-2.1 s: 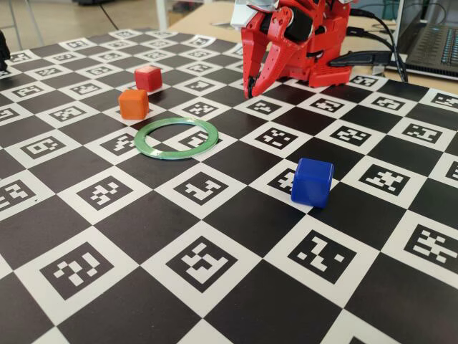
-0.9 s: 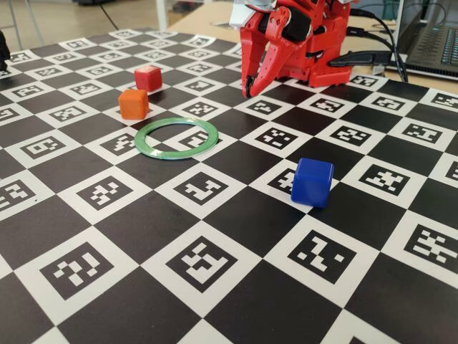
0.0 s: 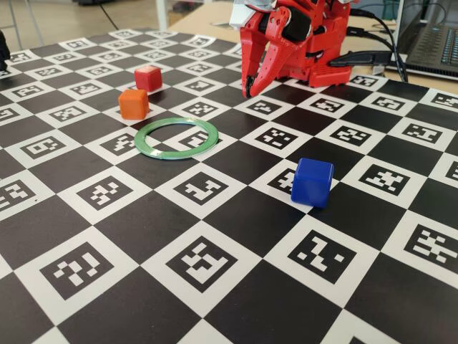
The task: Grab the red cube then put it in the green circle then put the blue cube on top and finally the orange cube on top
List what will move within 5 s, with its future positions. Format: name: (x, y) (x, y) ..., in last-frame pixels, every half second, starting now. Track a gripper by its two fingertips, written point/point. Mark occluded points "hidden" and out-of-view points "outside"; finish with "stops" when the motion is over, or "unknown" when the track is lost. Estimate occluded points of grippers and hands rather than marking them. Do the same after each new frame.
red robot gripper: (253, 95)/(247, 97) (253, 95)/(247, 97) (257, 69)/(252, 70) outside outside outside (107, 0)/(162, 1) (113, 27)/(164, 25) (119, 63)/(165, 56) (119, 80)/(162, 72) (117, 84)/(161, 75)

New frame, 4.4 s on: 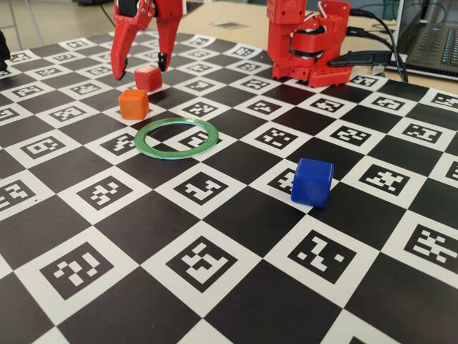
red cube: (148, 79) (148, 79) (148, 79) (148, 79) (148, 79) (148, 79) (150, 78) (154, 67) (154, 27) (160, 20) (167, 29)
red robot gripper: (119, 80)/(162, 72) (117, 83)/(161, 75) (116, 87)/(160, 78) (116, 89)/(159, 80) (119, 90)/(158, 80) (122, 90)/(156, 80) (137, 88)/(157, 79) (144, 77)/(161, 67) (141, 38)/(161, 27) (143, 31)/(168, 16) (147, 40)/(177, 23)

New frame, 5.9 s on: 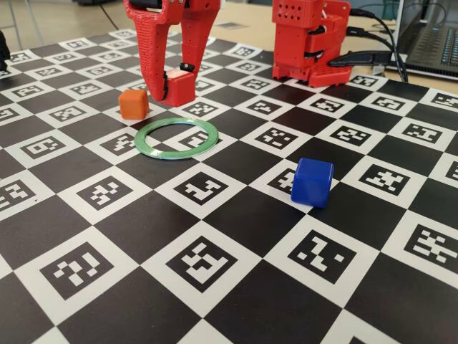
red cube: (177, 88) (170, 89) (170, 102) (172, 112) (178, 120) (177, 121) (176, 123) (175, 124) stops
red robot gripper: (160, 101)/(186, 85) (153, 101)/(180, 86) (152, 115)/(178, 99) (155, 125)/(181, 108) (162, 133)/(186, 116) (161, 135)/(186, 118) (161, 137)/(185, 120) (153, 135)/(185, 118) (140, 132)/(183, 115) (127, 128)/(182, 112) outside

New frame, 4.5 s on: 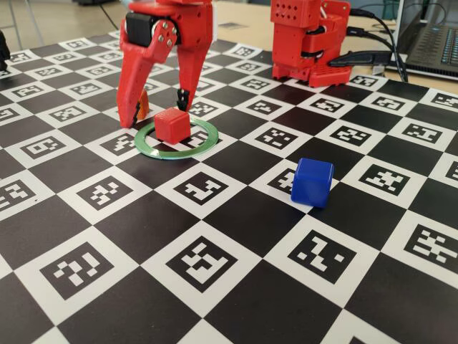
red robot gripper: (127, 128)/(182, 112) outside outside (253, 7)/(309, 16) (334, 39)/(372, 39) (317, 87)/(360, 71) (304, 148)/(344, 122) (298, 185)/(336, 153) (286, 205)/(326, 171) (286, 211)/(326, 177) (290, 213)/(326, 177)

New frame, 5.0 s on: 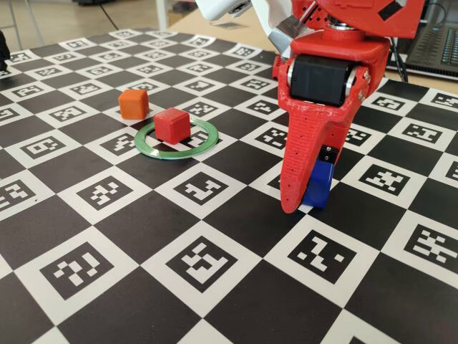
blue cube: (312, 183) (312, 183) (312, 183) (312, 183) (311, 182) (310, 172) (282, 107) (229, 33) (191, 13) (180, 34) (168, 56)
red robot gripper: (290, 213)/(326, 177) (300, 217)/(323, 177) (303, 217)/(321, 177) (307, 217)/(319, 177) (309, 212)/(317, 178) (307, 198)/(315, 171) (272, 131)/(290, 105) (210, 52)/(240, 31) (171, 29)/(205, 17) (160, 49)/(194, 39) (148, 71)/(182, 62)

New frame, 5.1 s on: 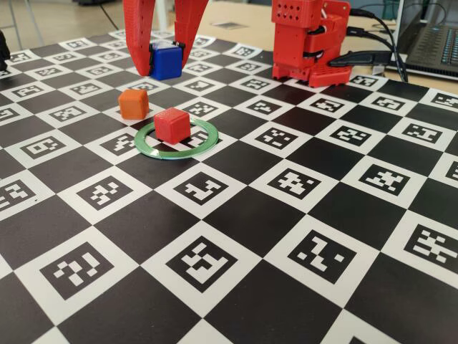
blue cube: (165, 61) (169, 71) (169, 82) (169, 88) (169, 95) (171, 99) stops
red robot gripper: (145, 75)/(180, 67) (150, 86)/(181, 75) (151, 97)/(181, 86) (152, 104)/(181, 92) (153, 111)/(182, 99) (154, 116)/(183, 104) (155, 121)/(186, 107) (151, 125)/(190, 109) (150, 123)/(194, 105) (144, 94)/(190, 81) (109, 31)/(165, 32)

